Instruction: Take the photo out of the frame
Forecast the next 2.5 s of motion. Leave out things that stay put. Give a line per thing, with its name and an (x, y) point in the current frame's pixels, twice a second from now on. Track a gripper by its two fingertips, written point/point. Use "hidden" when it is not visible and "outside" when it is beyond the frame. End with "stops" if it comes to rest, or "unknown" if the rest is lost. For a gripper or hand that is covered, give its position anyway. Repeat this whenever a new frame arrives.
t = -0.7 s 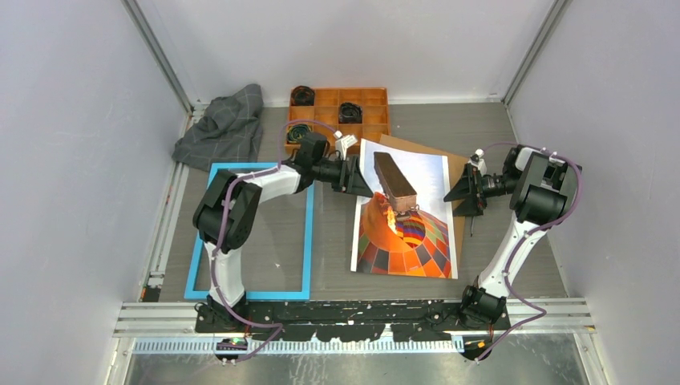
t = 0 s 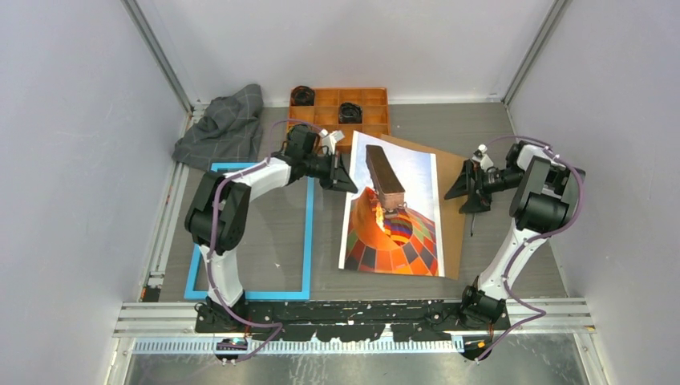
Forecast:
hot-air balloon photo: (392, 208) (365, 212) (345, 219) (339, 221) stops
robot's left gripper: (357, 190)/(357, 190) (331, 191)/(331, 191) (307, 201)/(308, 201) (297, 203)/(301, 201) (271, 204)/(288, 197) (245, 183)/(270, 191)
robot's right gripper: (446, 198)/(459, 211) (450, 195)/(469, 204) (445, 187)/(467, 190) (443, 185)/(466, 188) (445, 184)/(469, 185) (447, 184)/(475, 177)

